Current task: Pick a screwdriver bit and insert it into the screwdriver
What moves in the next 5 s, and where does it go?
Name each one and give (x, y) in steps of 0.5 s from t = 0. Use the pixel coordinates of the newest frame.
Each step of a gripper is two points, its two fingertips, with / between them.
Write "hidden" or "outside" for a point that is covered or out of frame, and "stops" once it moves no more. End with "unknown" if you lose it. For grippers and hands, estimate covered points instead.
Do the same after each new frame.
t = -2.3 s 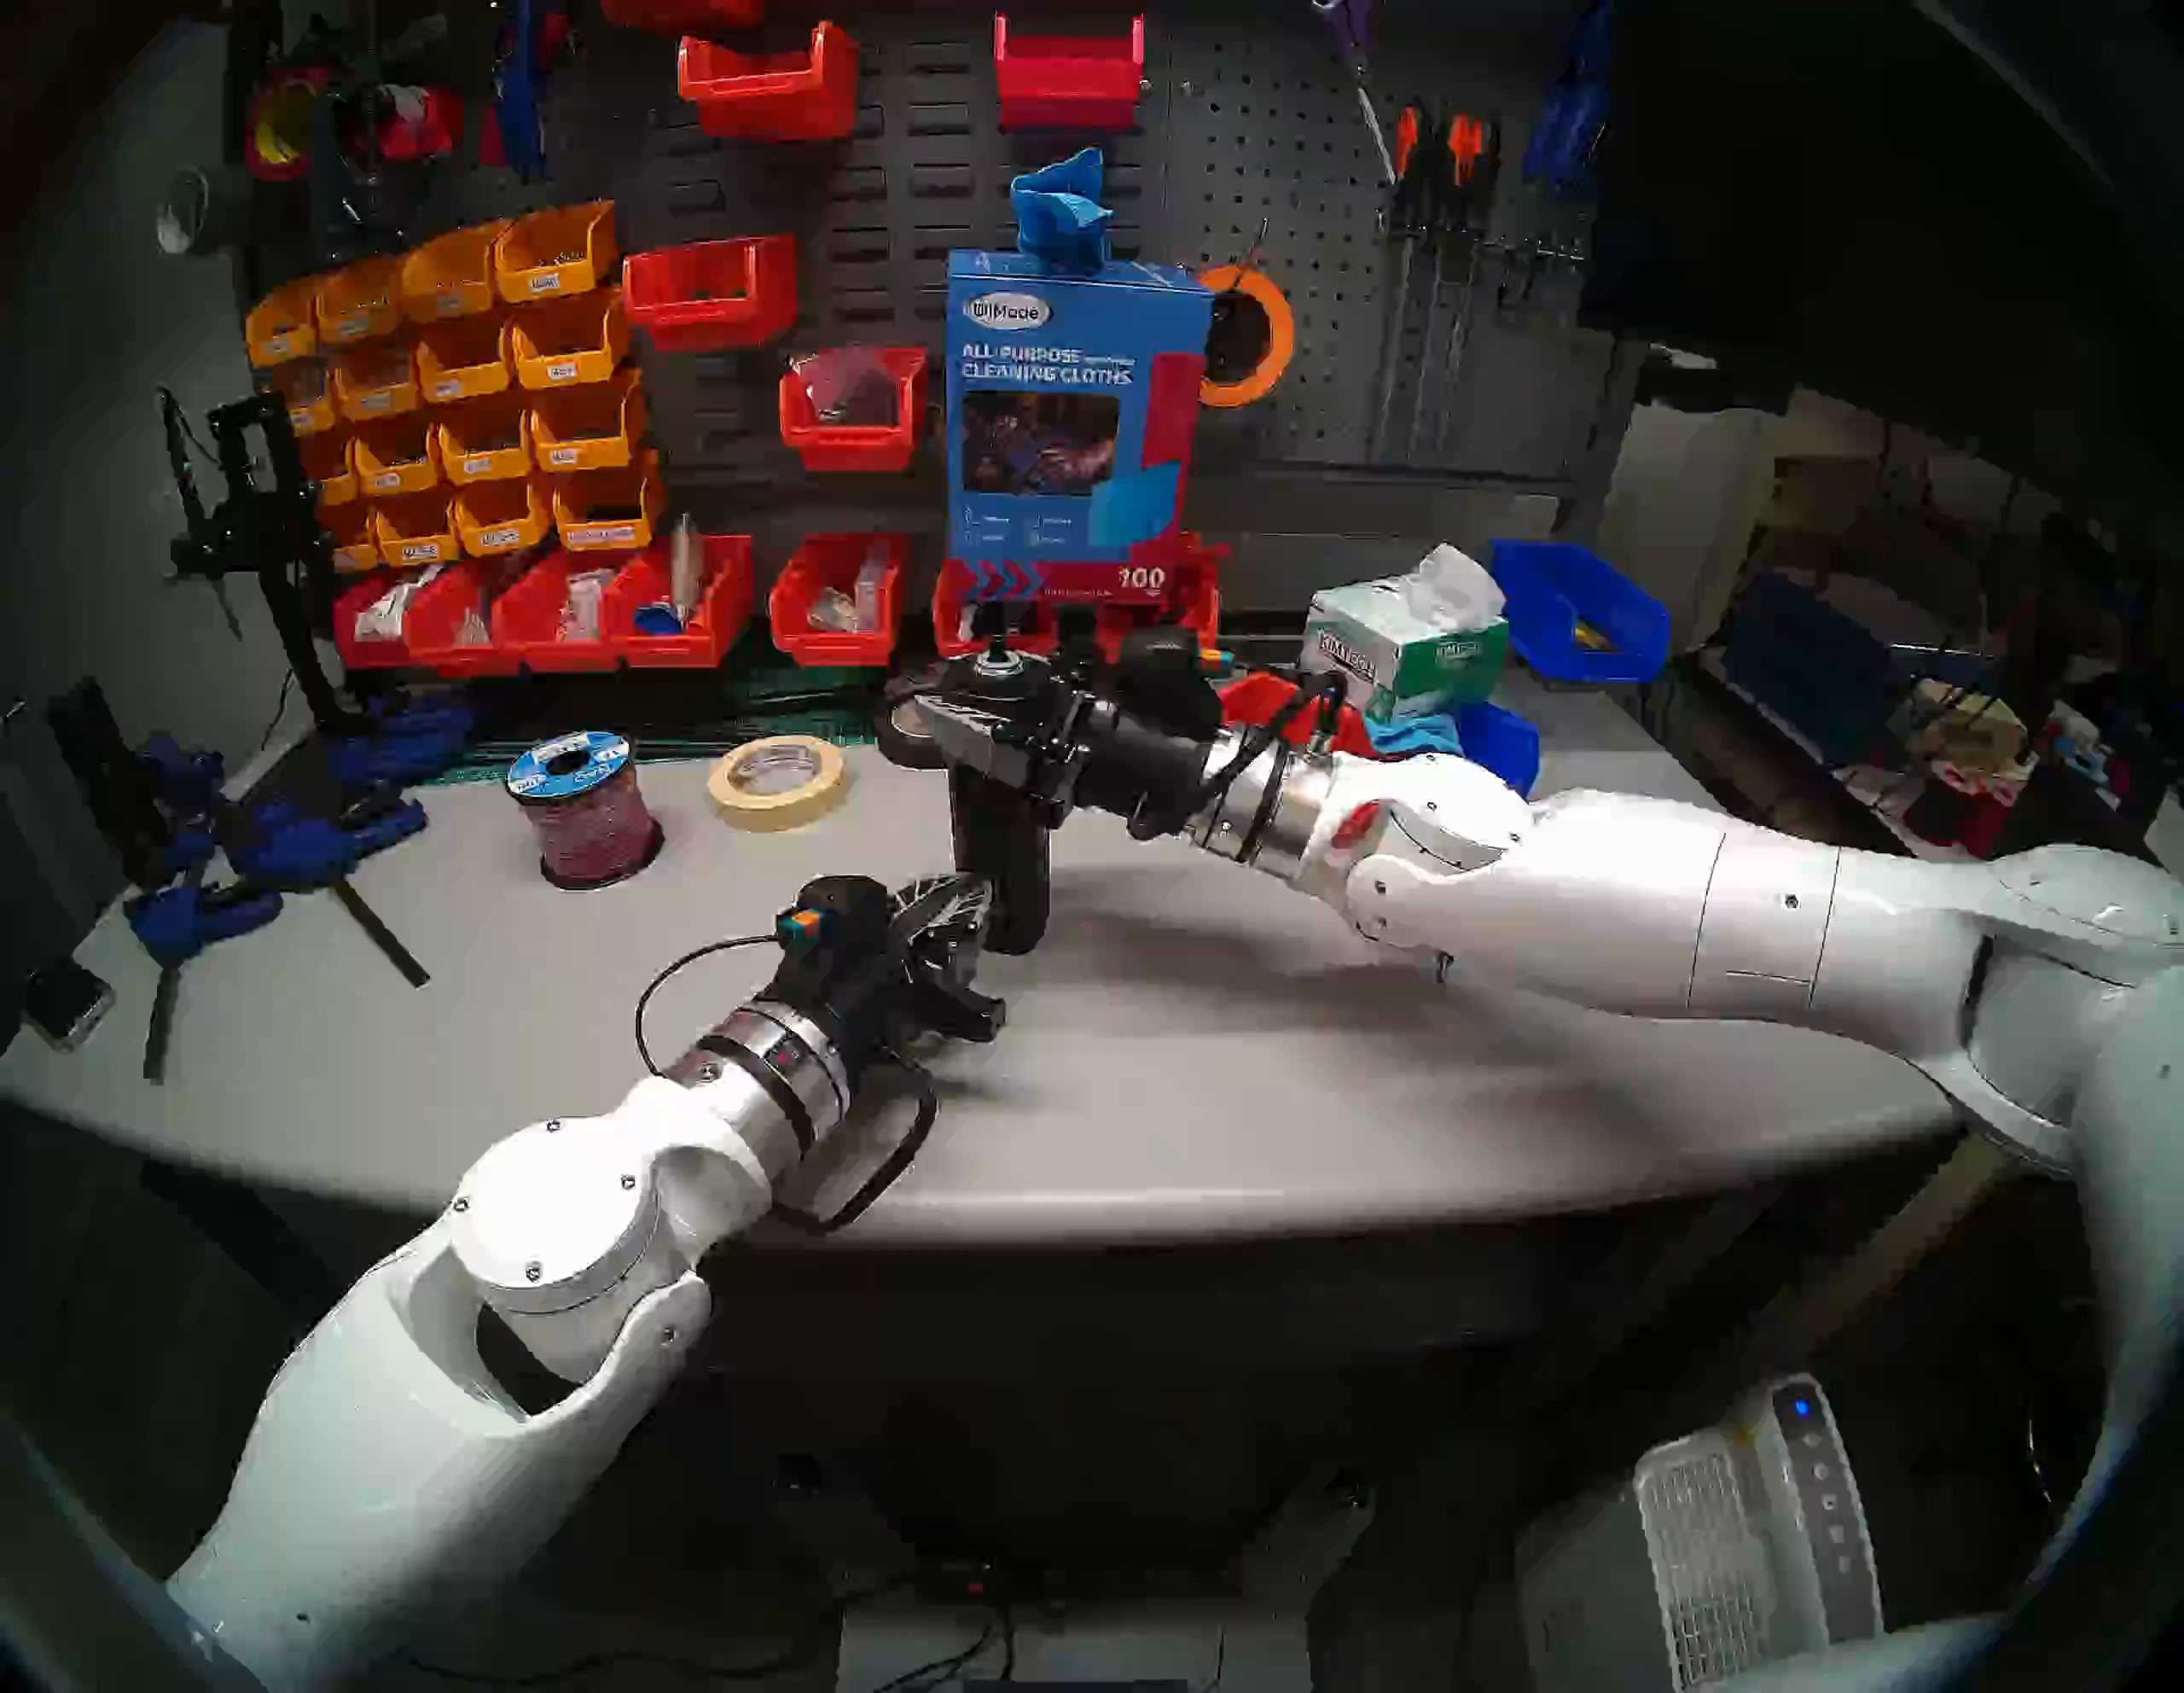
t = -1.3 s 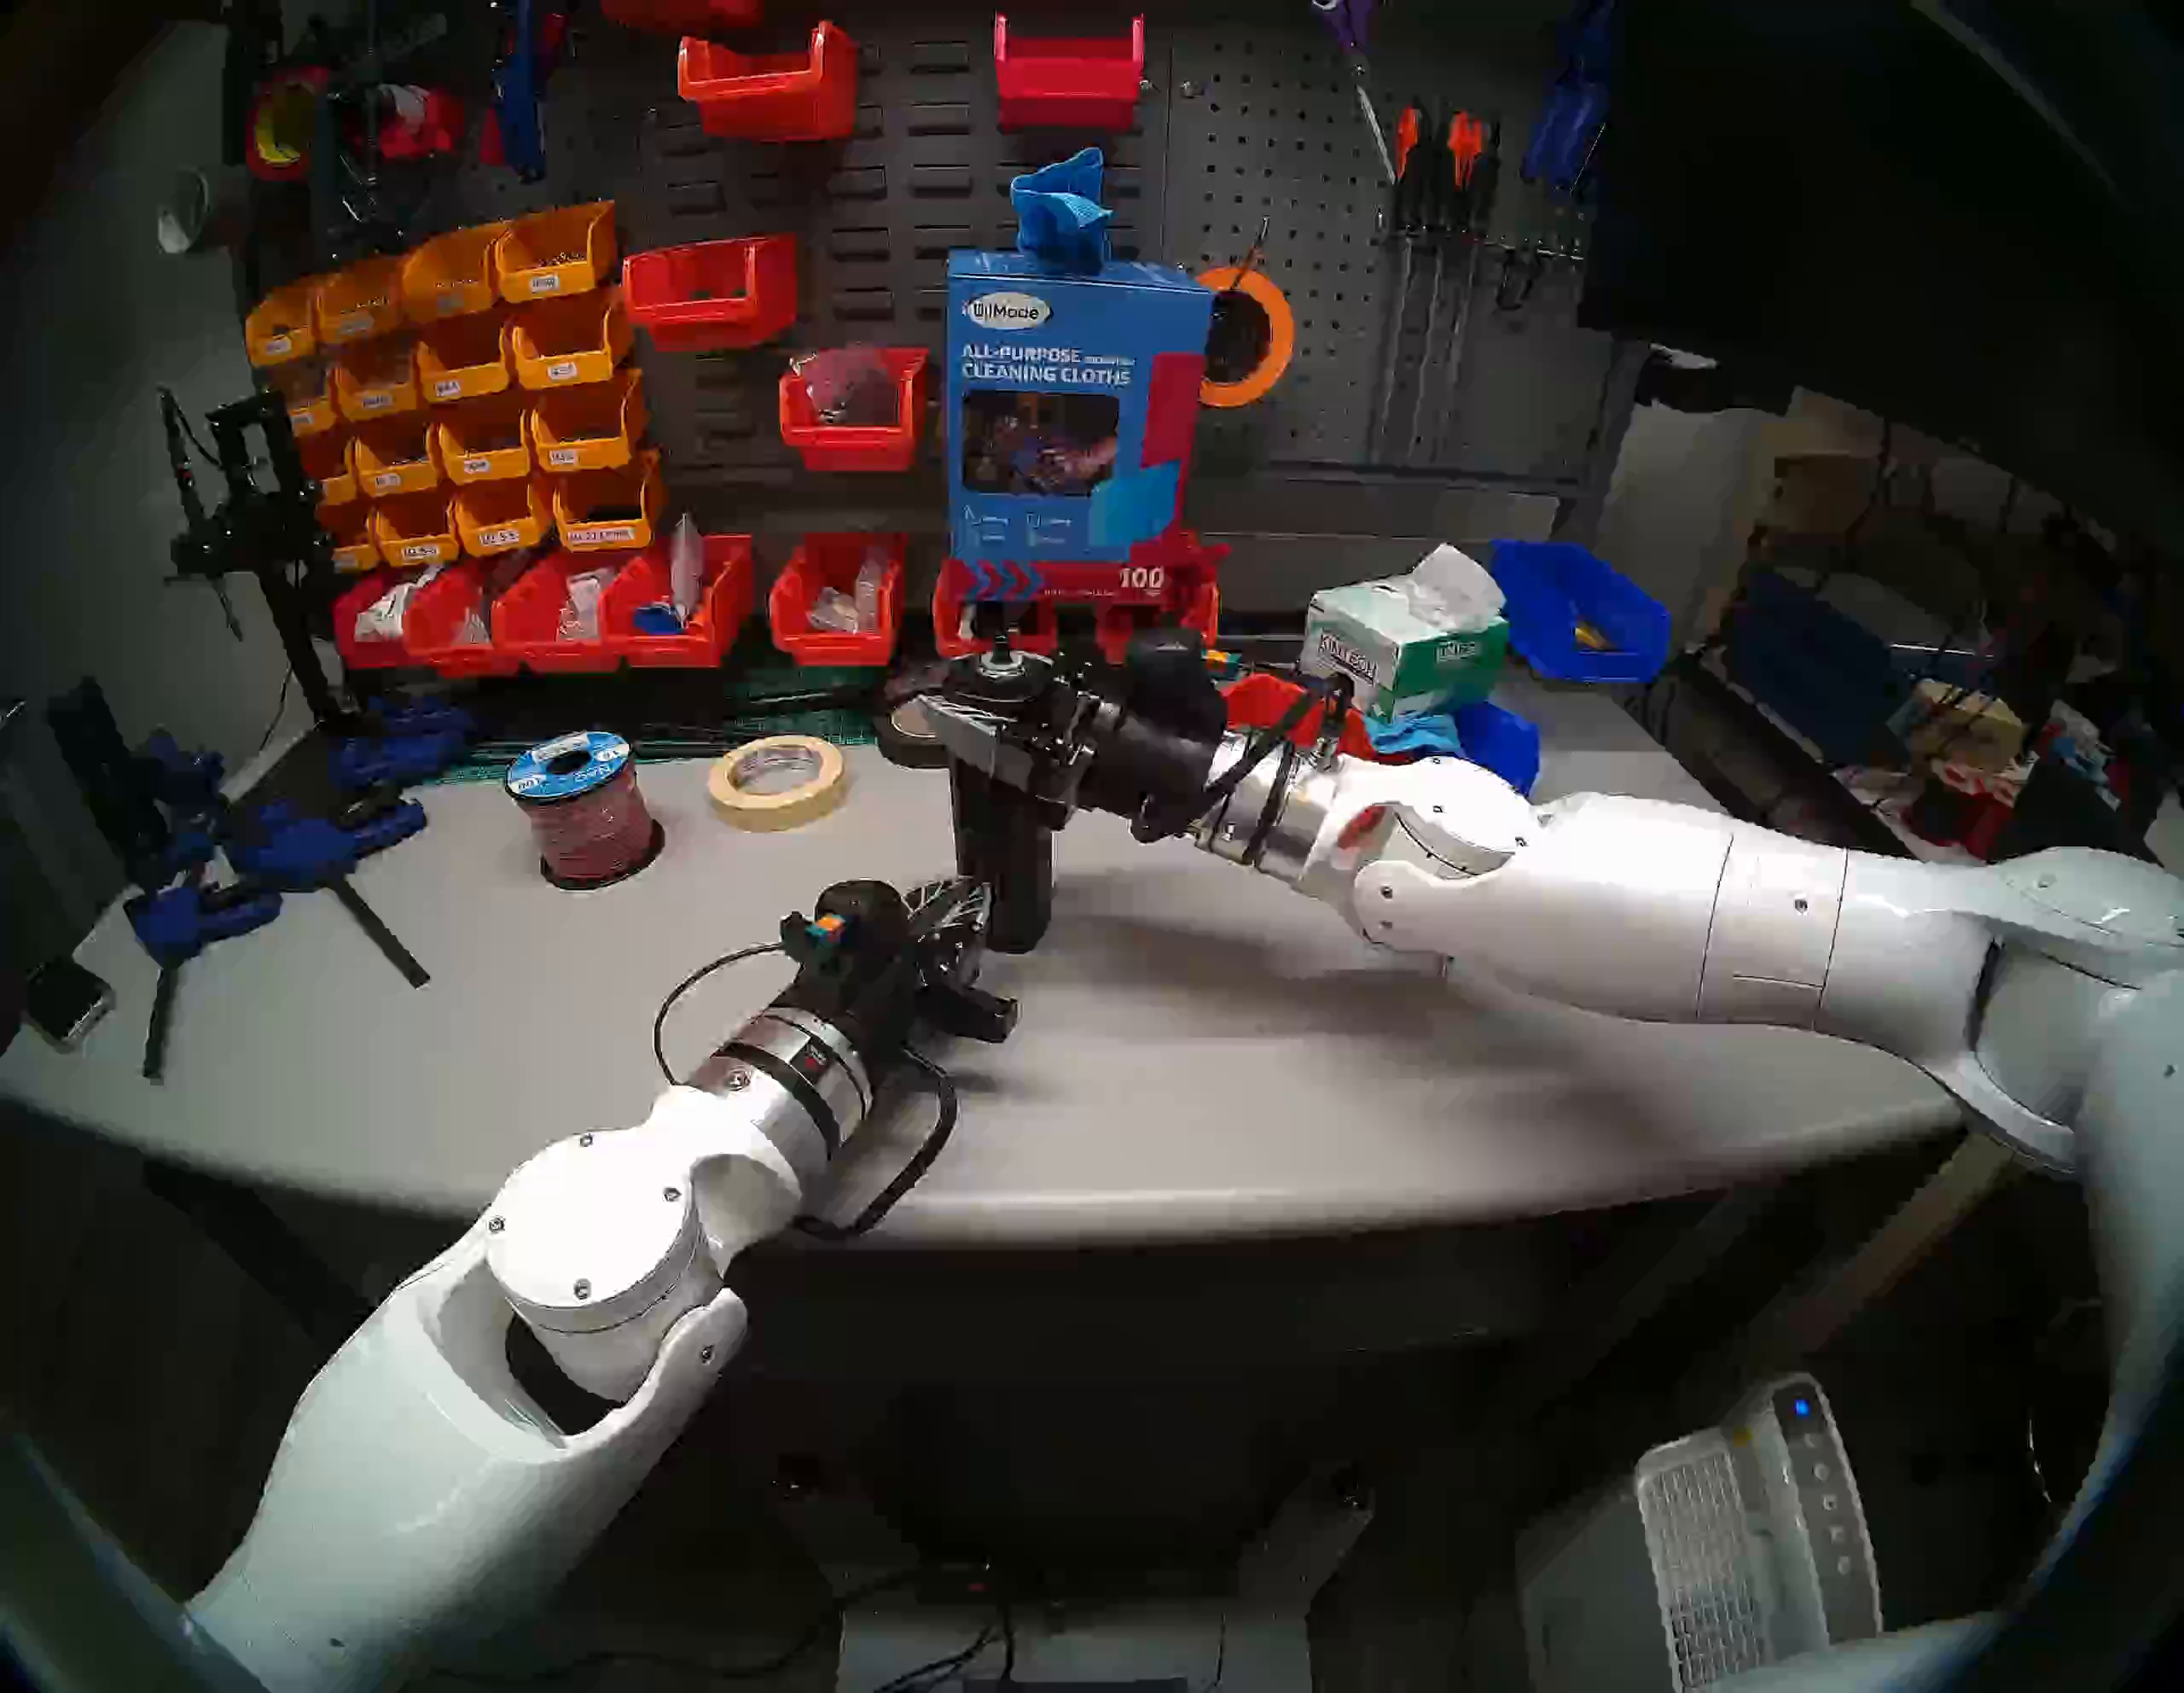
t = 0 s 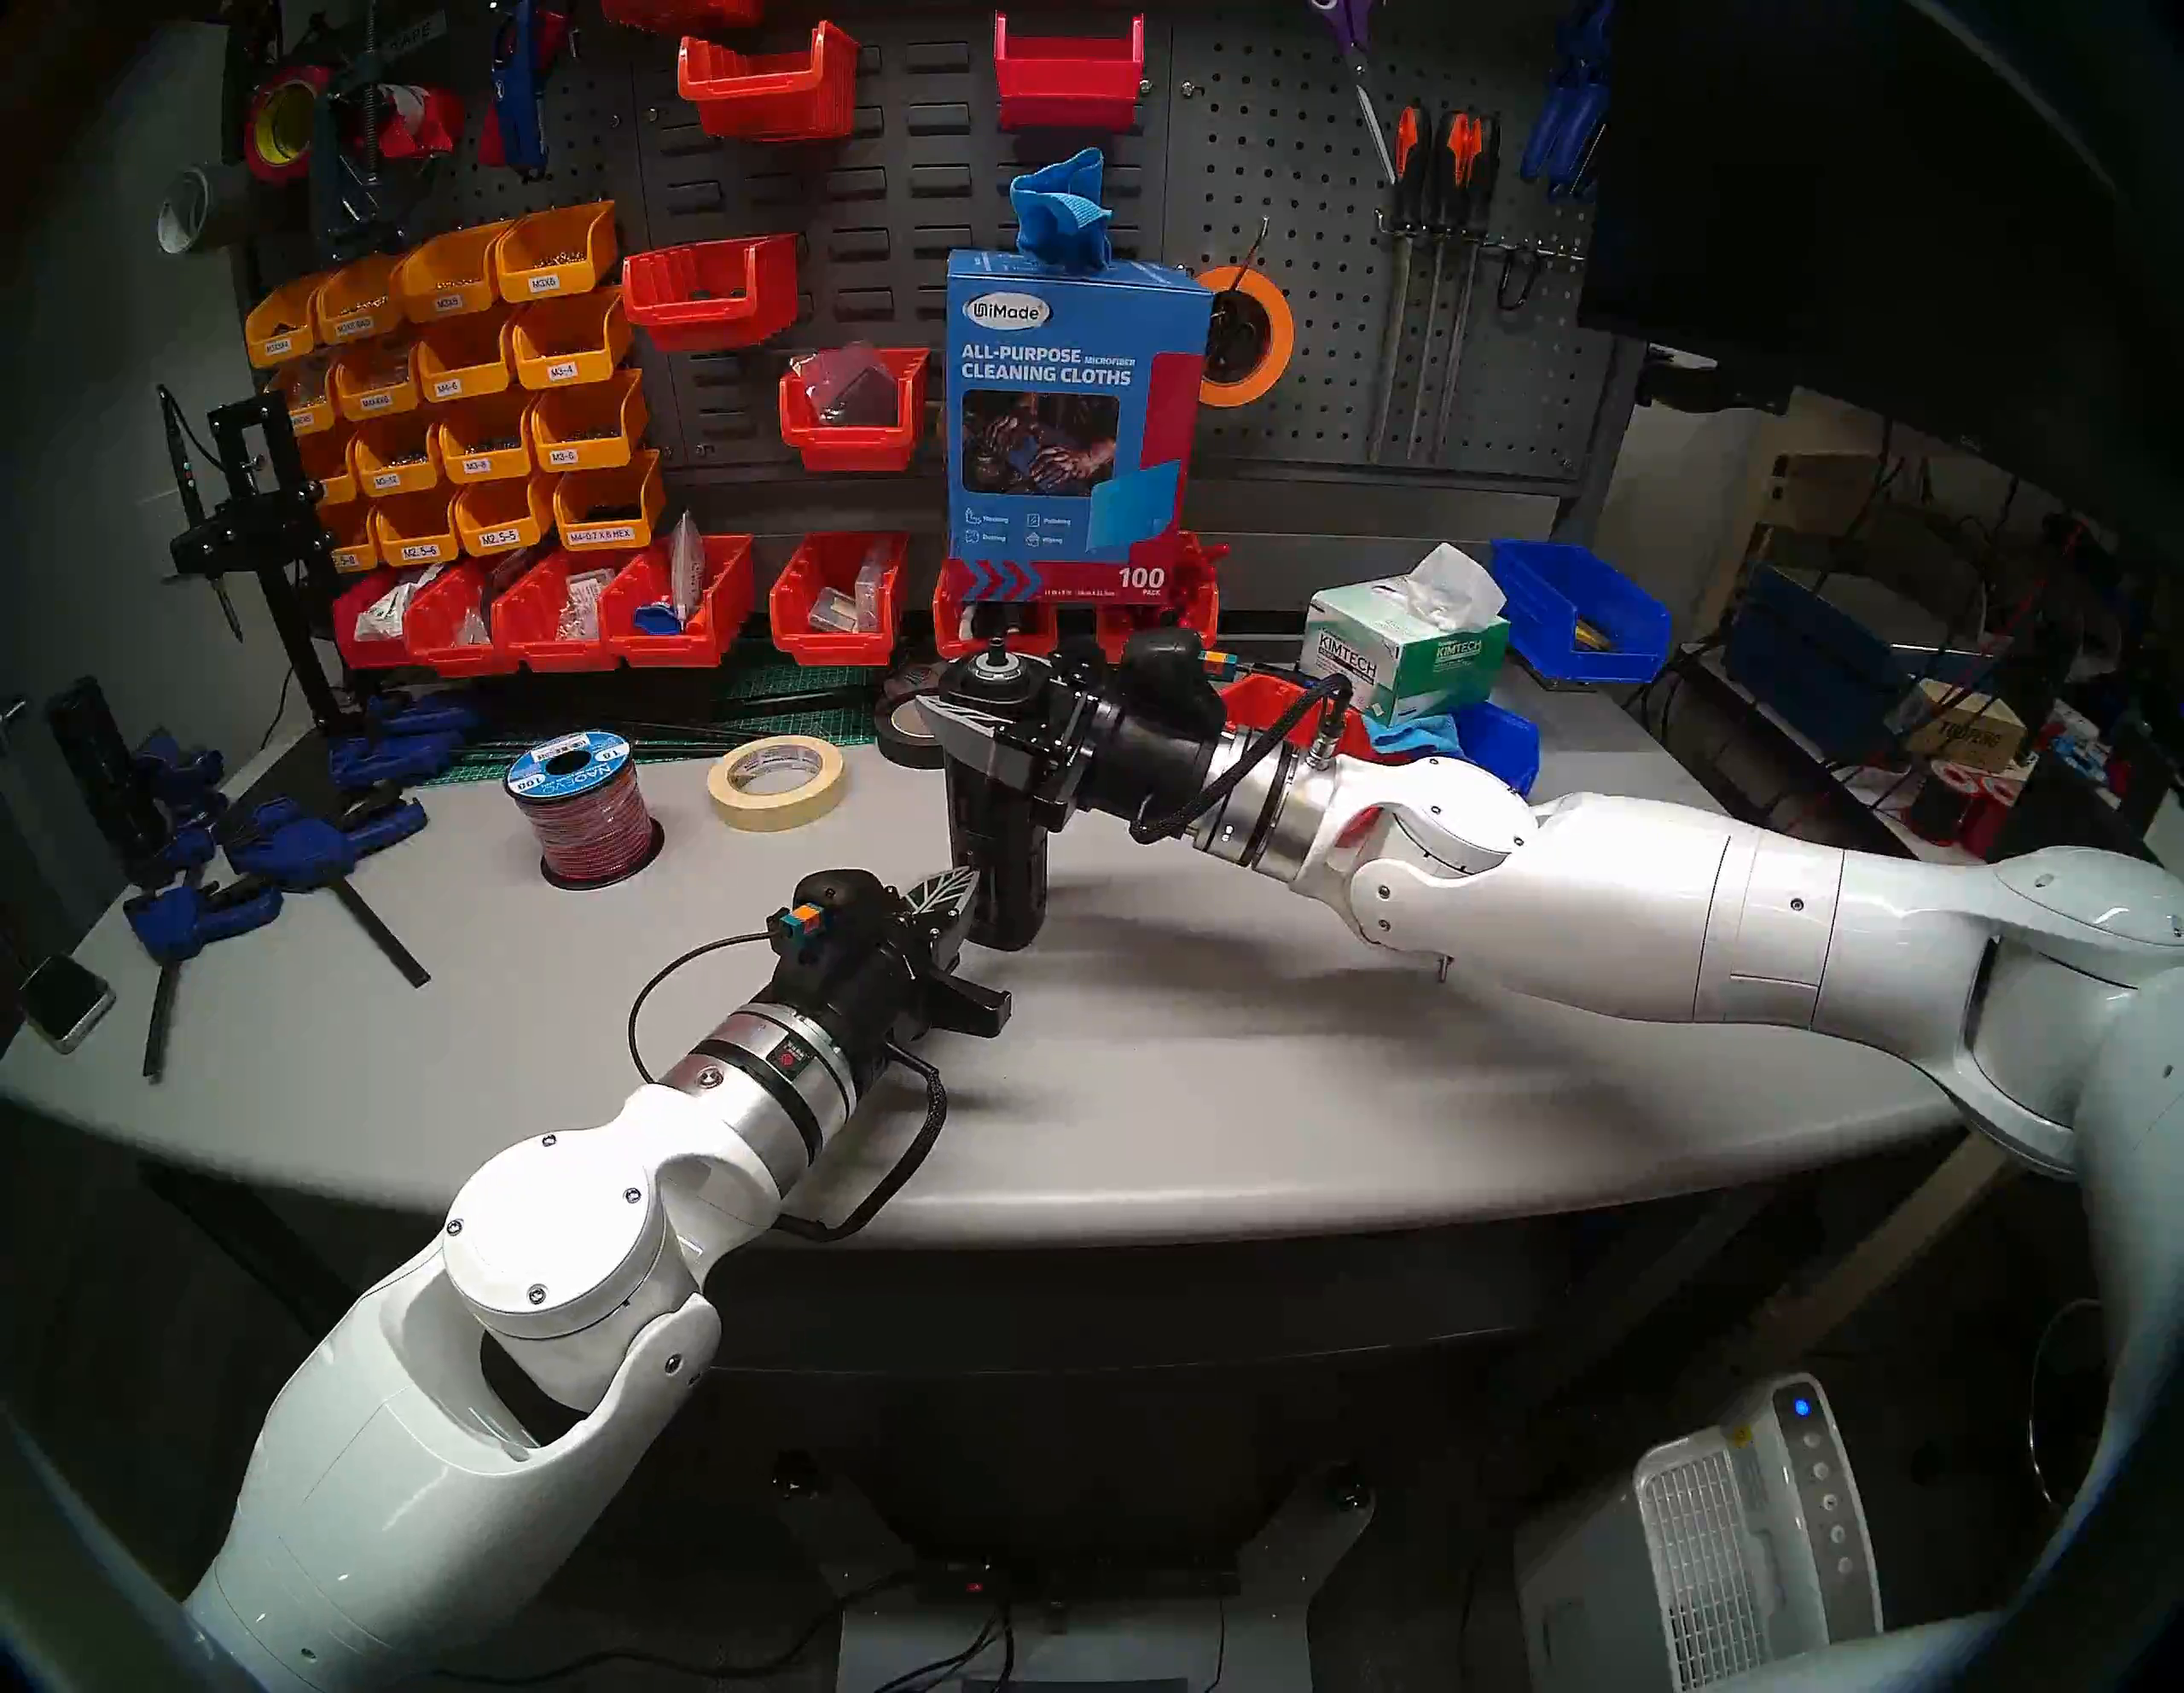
black electric screwdriver: (996, 799) (1003, 795) (1007, 792) (1007, 792) (999, 805) (992, 818) (989, 830) (984, 841) stops
thin screwdriver bit: (976, 891) (952, 898) (904, 836) (850, 713) (882, 681) (913, 653) (943, 641) (969, 627) stops
robot's left gripper: (949, 890)/(953, 891) (922, 901)/(926, 903) (866, 848)/(871, 850) (799, 713)/(804, 716) (803, 655)/(807, 659) (841, 633)/(843, 636) (871, 621)/(874, 624) (901, 606)/(904, 609) (921, 598)/(924, 601) (914, 590)/(917, 593) (901, 605)/(903, 608)
robot's right gripper: (1011, 688)/(983, 724) (1016, 684)/(989, 719) (1022, 684)/(995, 718) (1022, 688)/(997, 722) (1007, 696)/(984, 732) (1006, 709)/(988, 745) (1003, 724)/(991, 762) (988, 735)/(978, 775) stops

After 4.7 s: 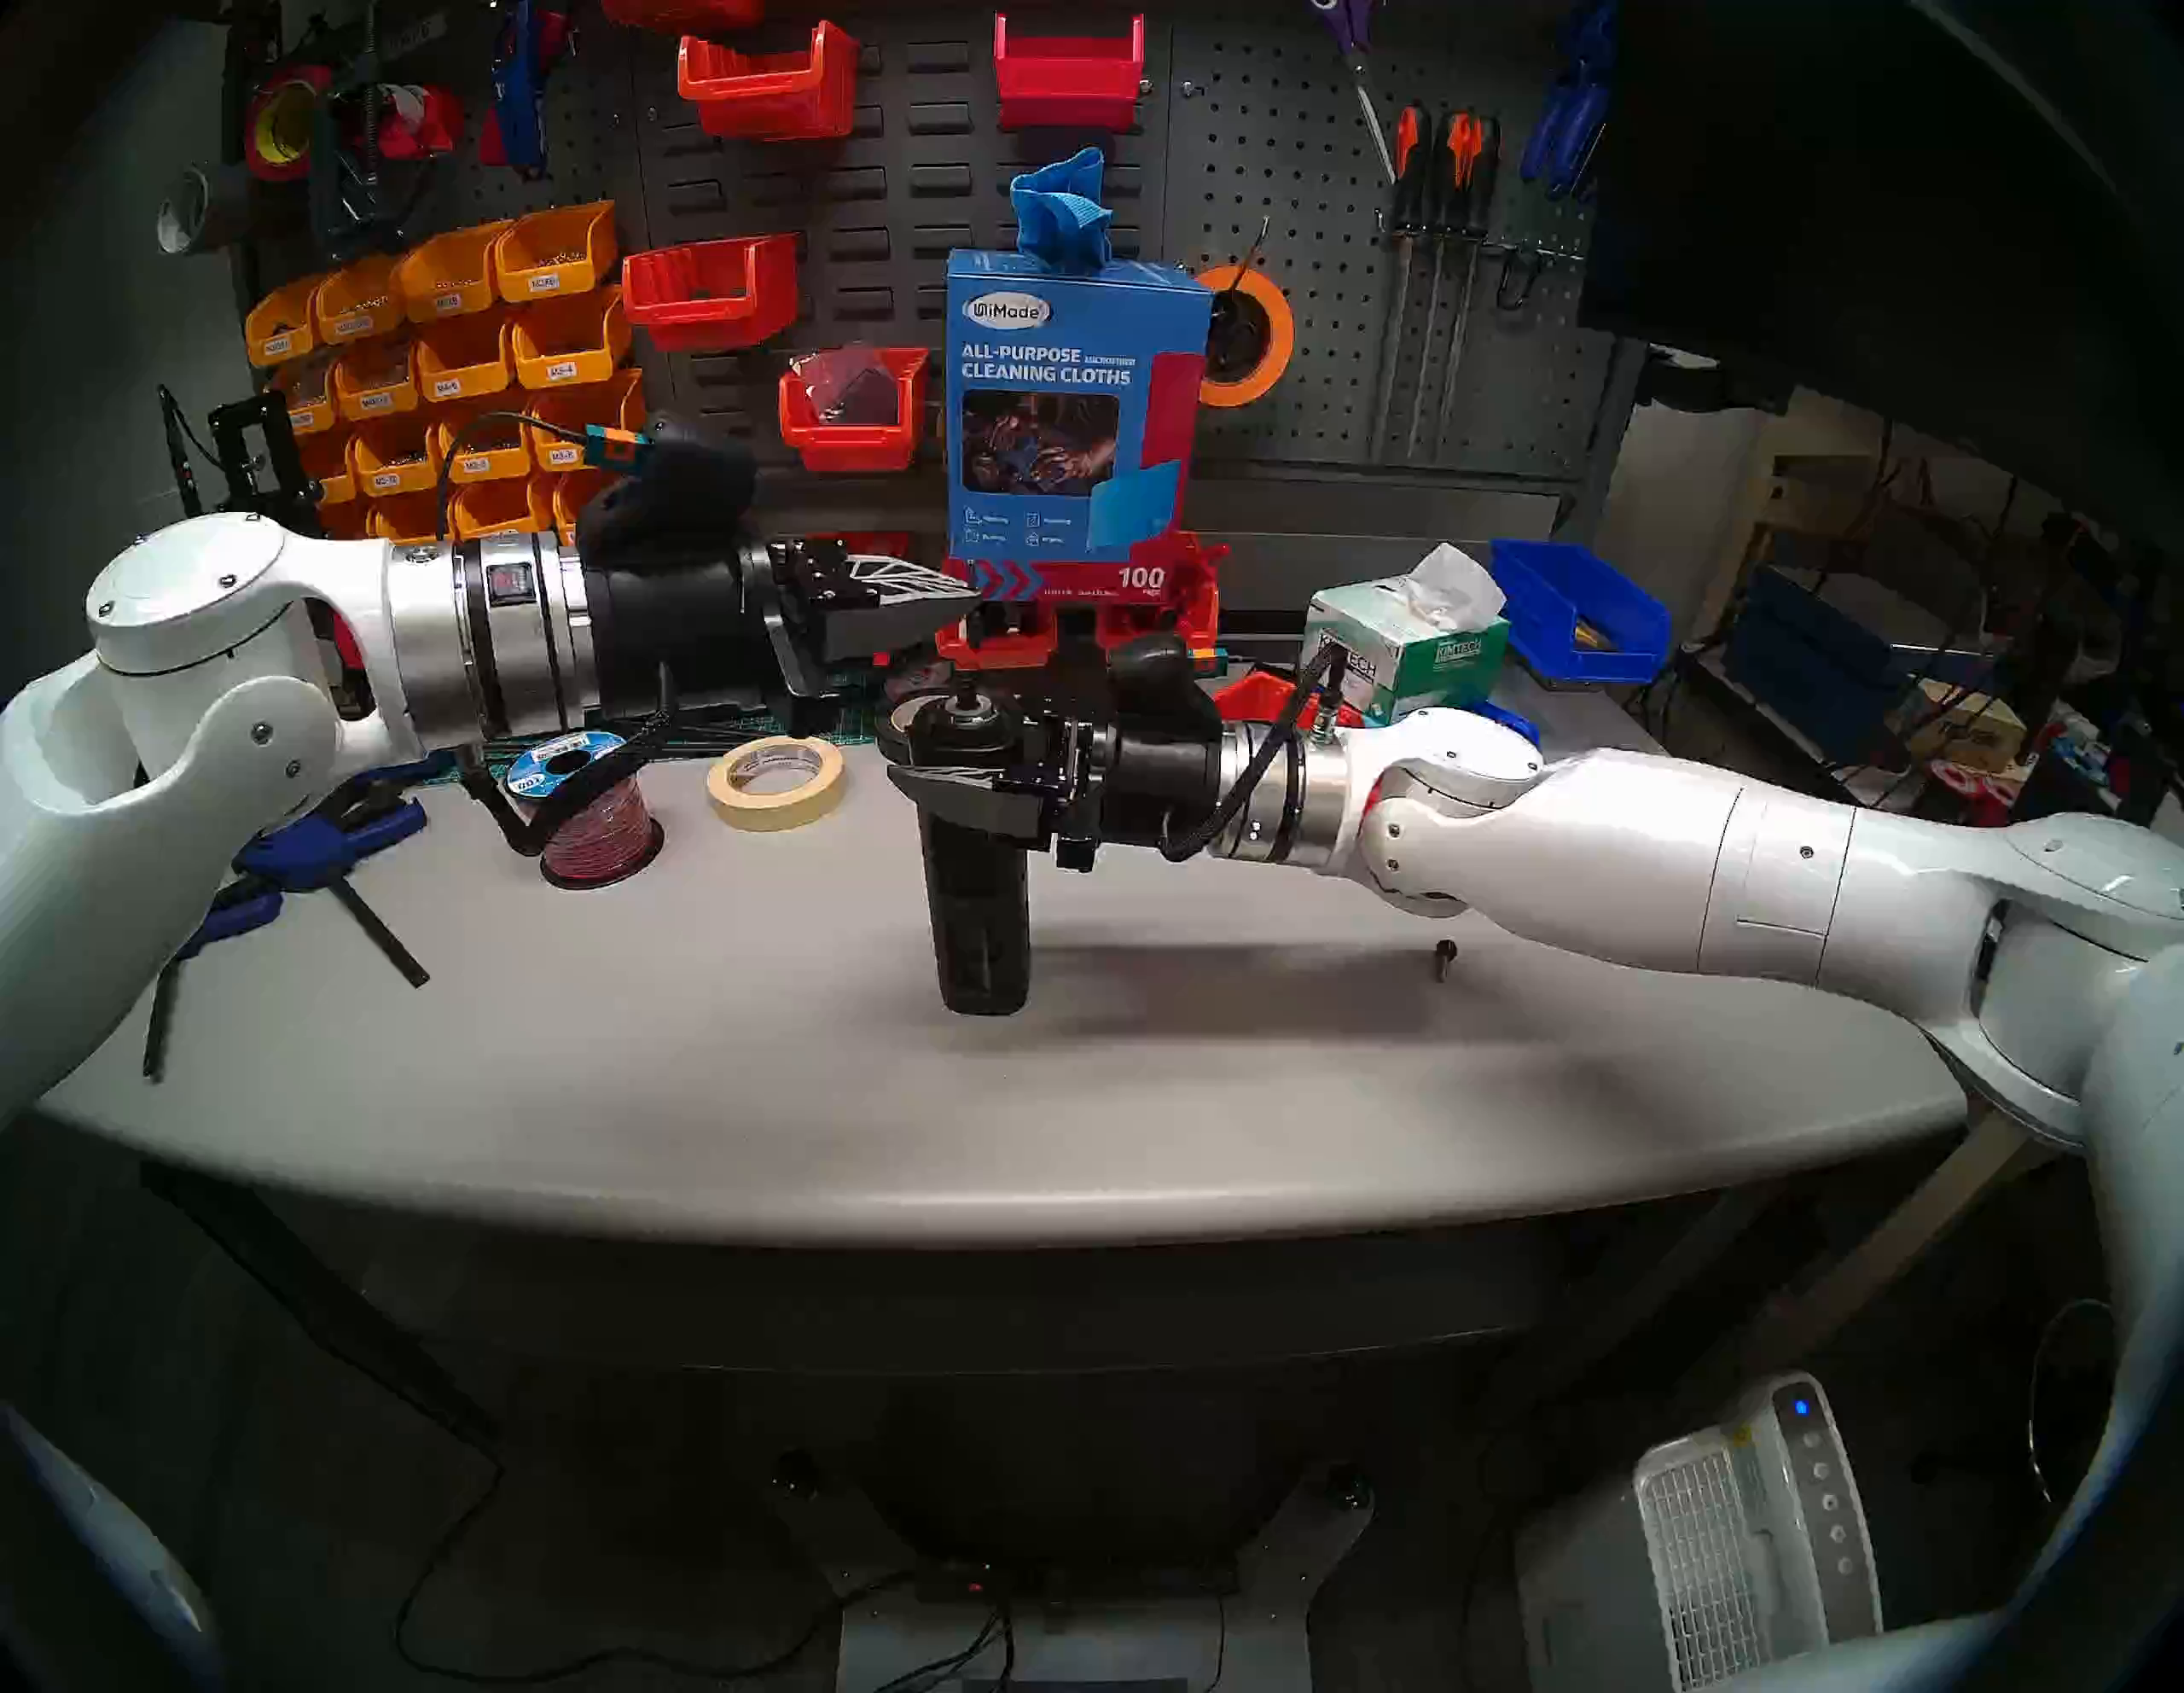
thin screwdriver bit: (976, 621) (968, 634) (961, 646) stops
robot's left gripper: (908, 592)/(911, 595) (903, 606)/(905, 609) (895, 611)/(897, 615) (892, 624)/(894, 628) stops

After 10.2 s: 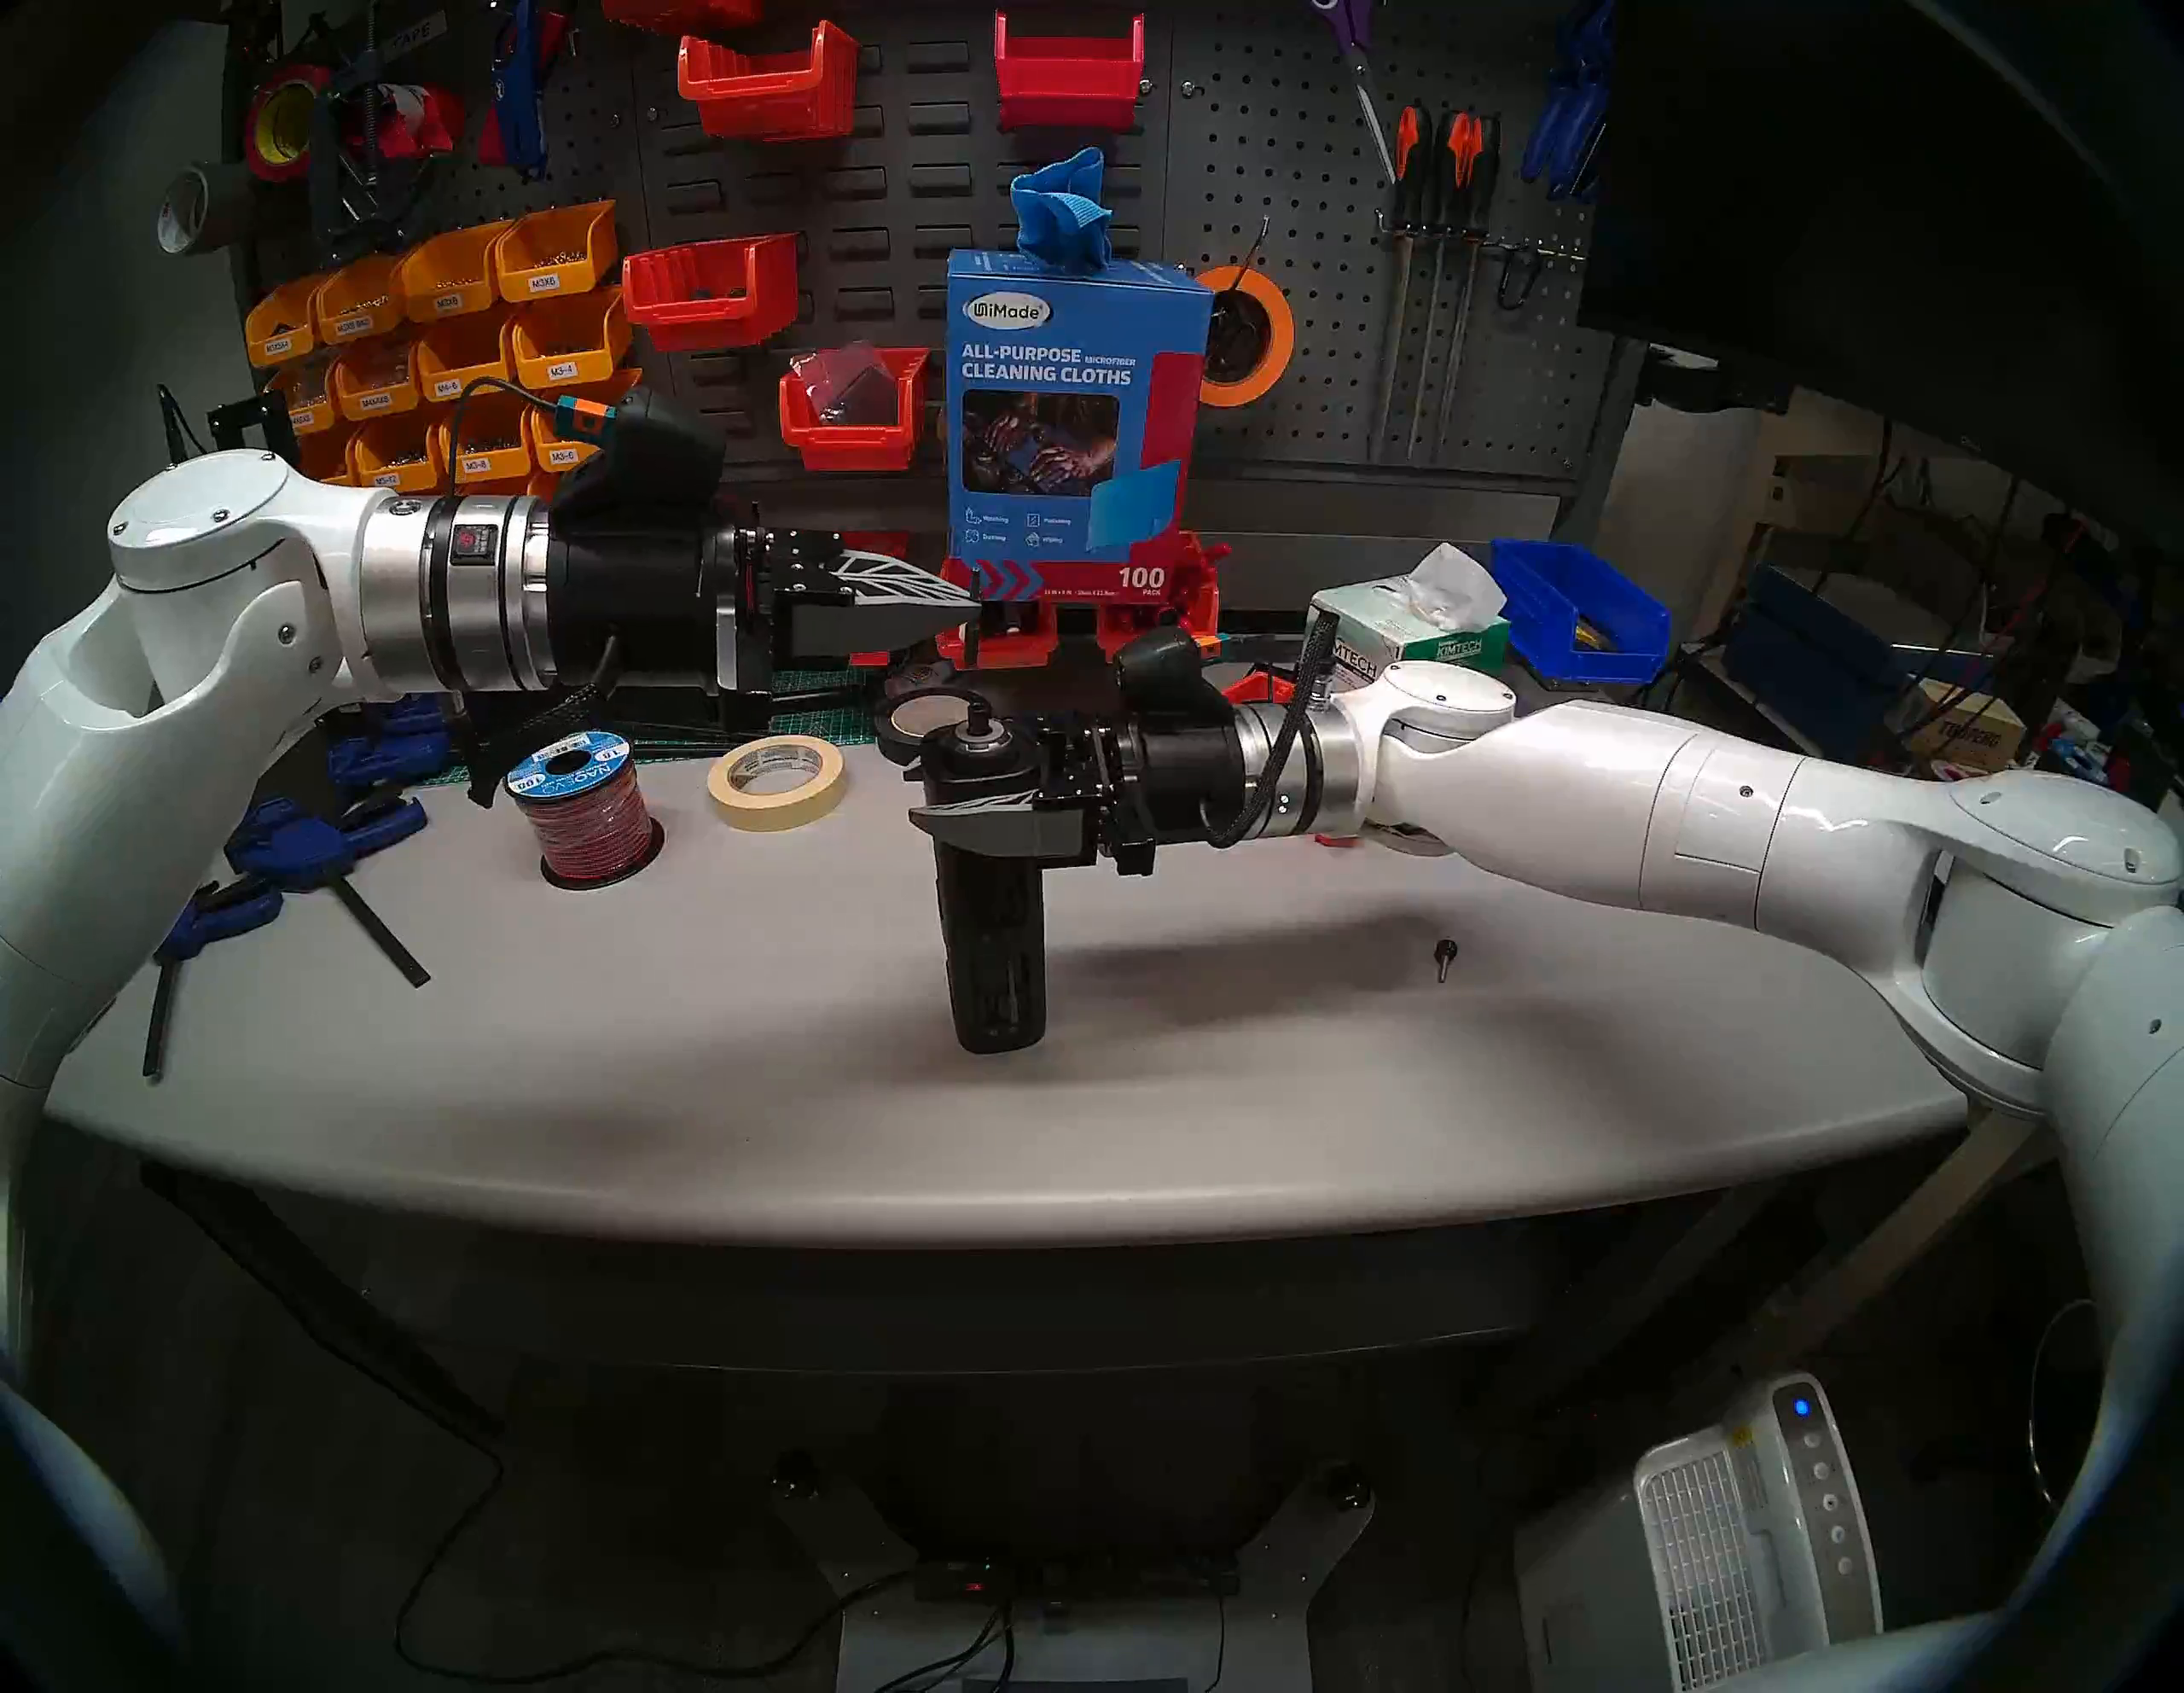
thin screwdriver bit: (973, 638) (961, 641) (973, 652) (964, 663) (958, 666) (965, 663) (963, 662) (961, 667) stops
robot's left gripper: (896, 594)/(897, 598) (879, 600)/(880, 603) (897, 618)/(897, 621) (892, 634)/(893, 638) (882, 636)/(882, 640) (893, 633)/(893, 636) (889, 629)/(891, 633) (889, 637)/(890, 641) (883, 653)/(884, 657) stops

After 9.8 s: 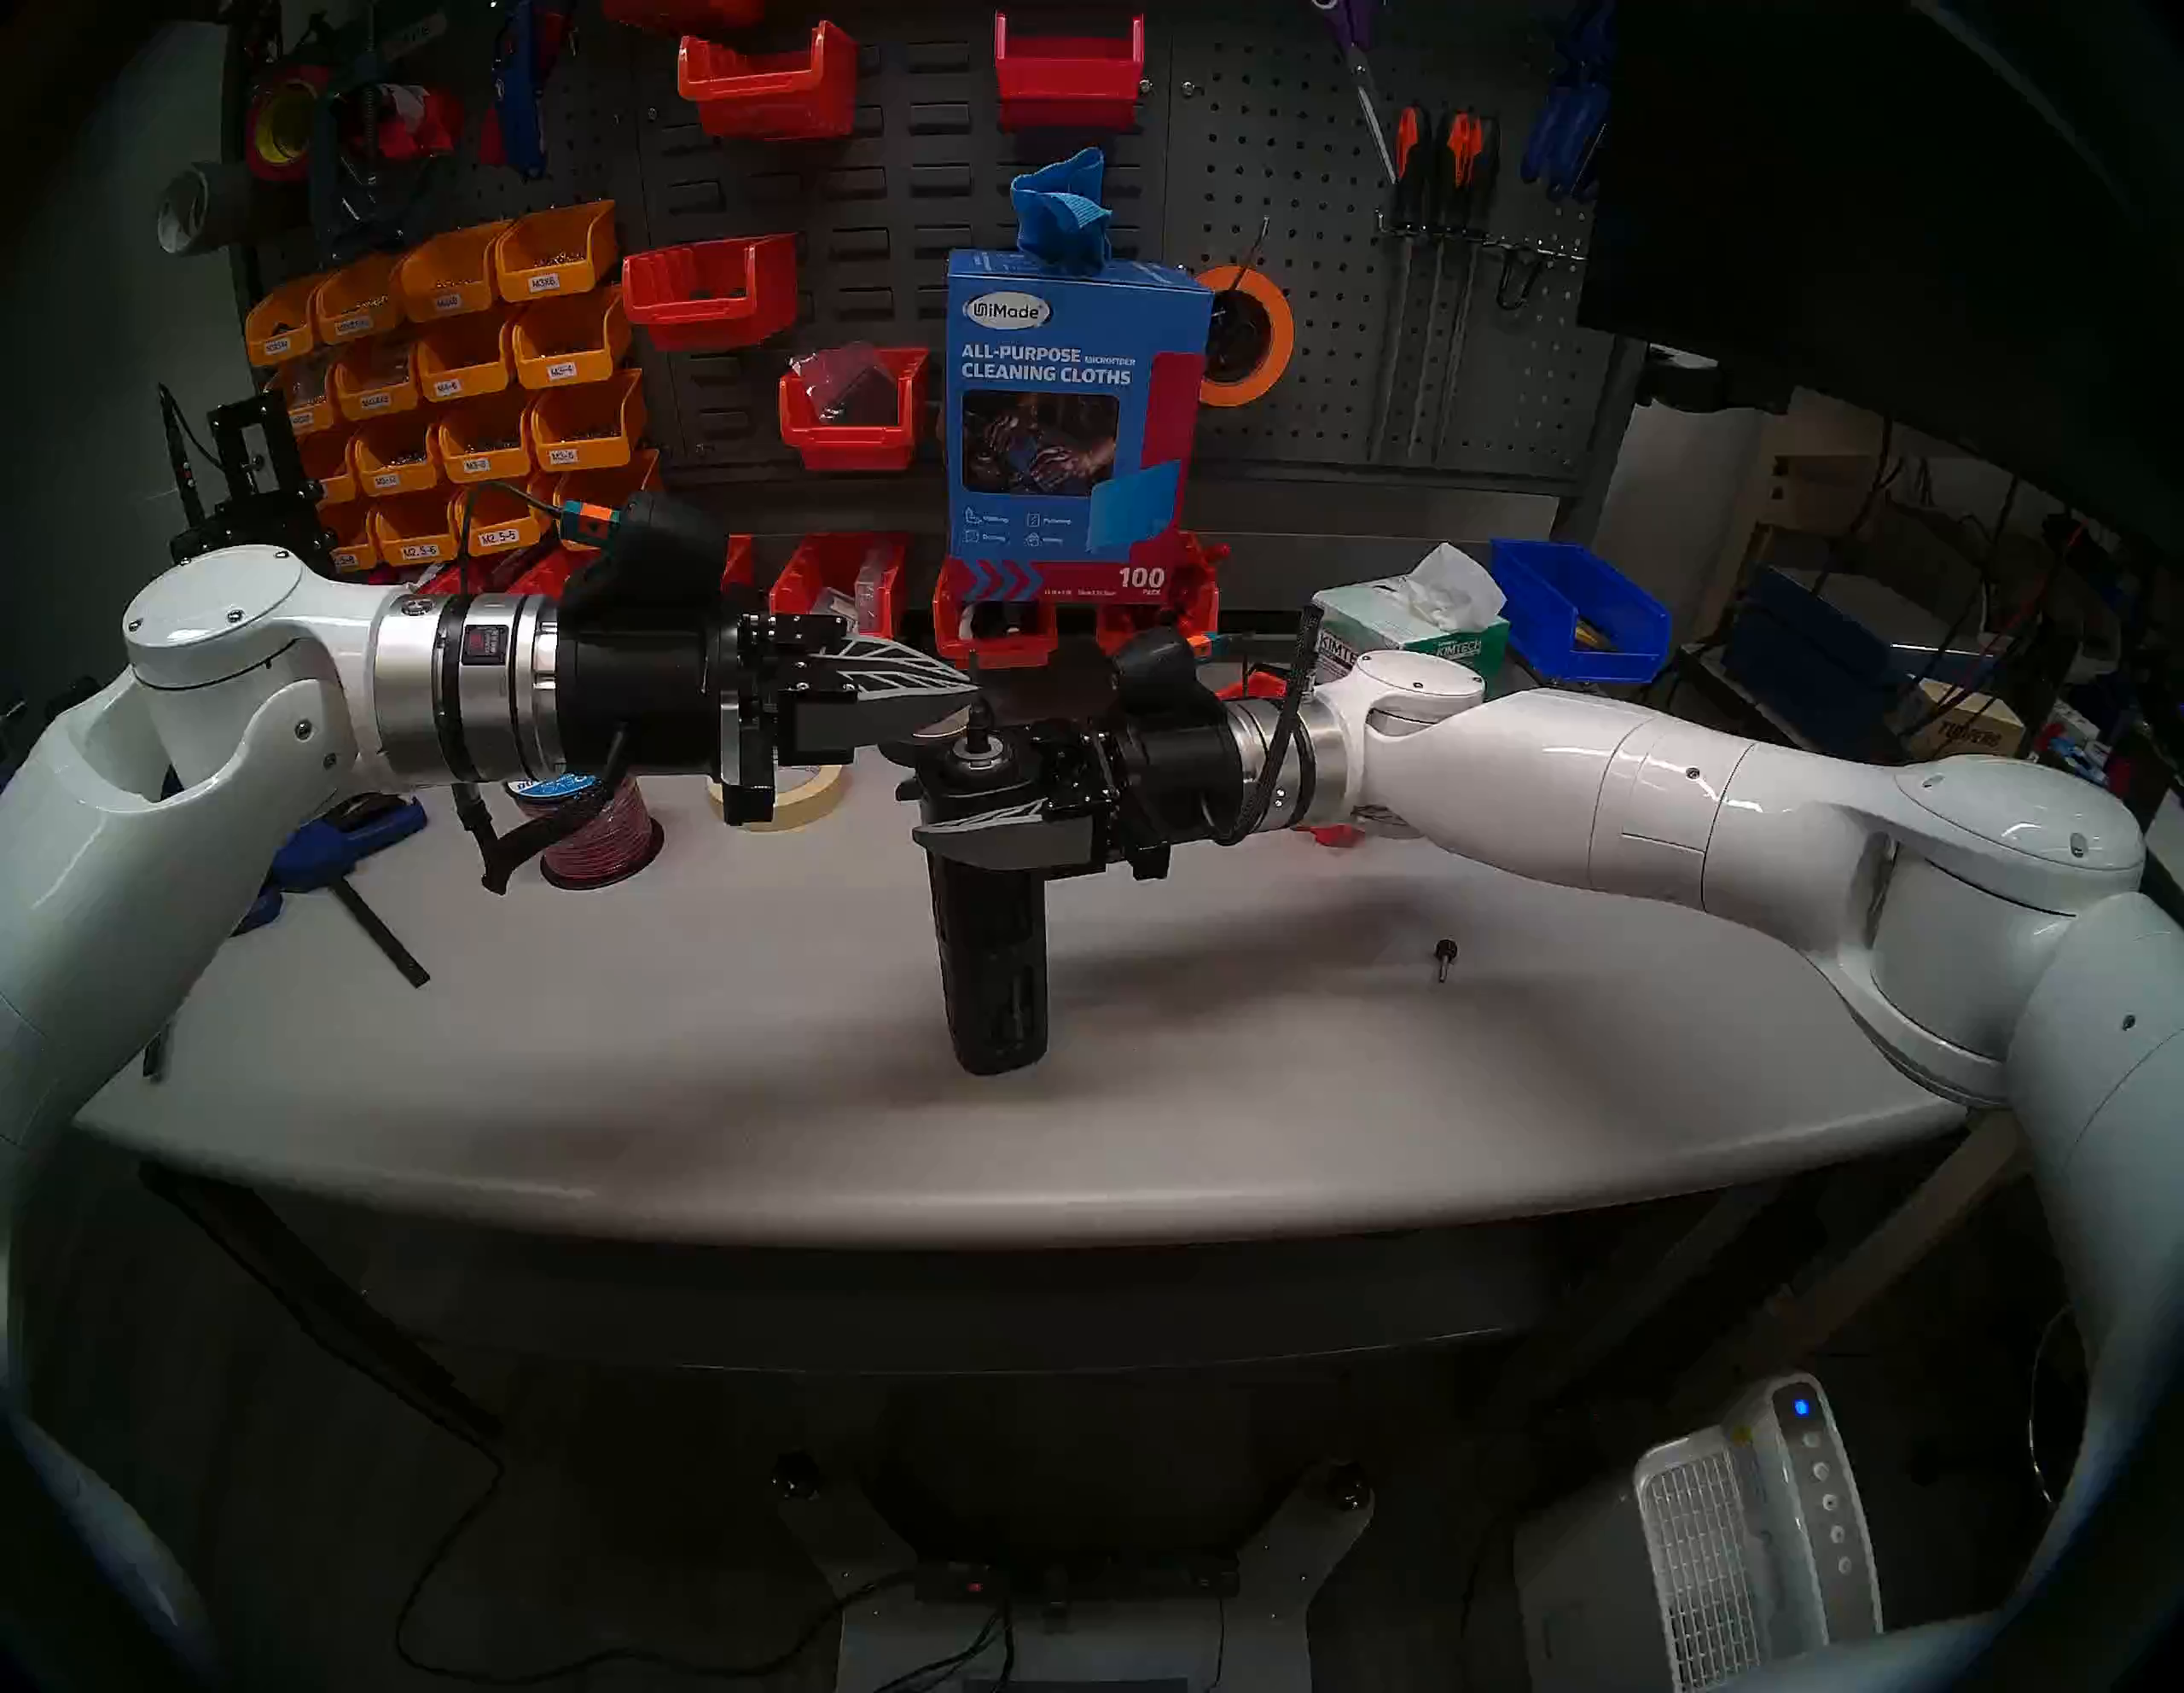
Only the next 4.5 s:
robot's left gripper: (898, 675)/(901, 694) (893, 643)/(906, 712) (858, 551)/(885, 655) (766, 466)/(821, 559) (753, 548)/(836, 632) (649, 541)/(758, 624) (620, 593)/(735, 671) (615, 605)/(731, 683) (608, 609)/(725, 686) (585, 647)/(705, 717)
robot's right gripper: (975, 788)/(999, 827) (976, 789)/(1001, 827) (974, 784)/(997, 823) (973, 777)/(993, 815) (980, 768)/(998, 807) (981, 766)/(997, 805) (980, 766)/(996, 806) (981, 765)/(999, 811) (981, 750)/(1007, 817) (981, 700)/(1006, 776)

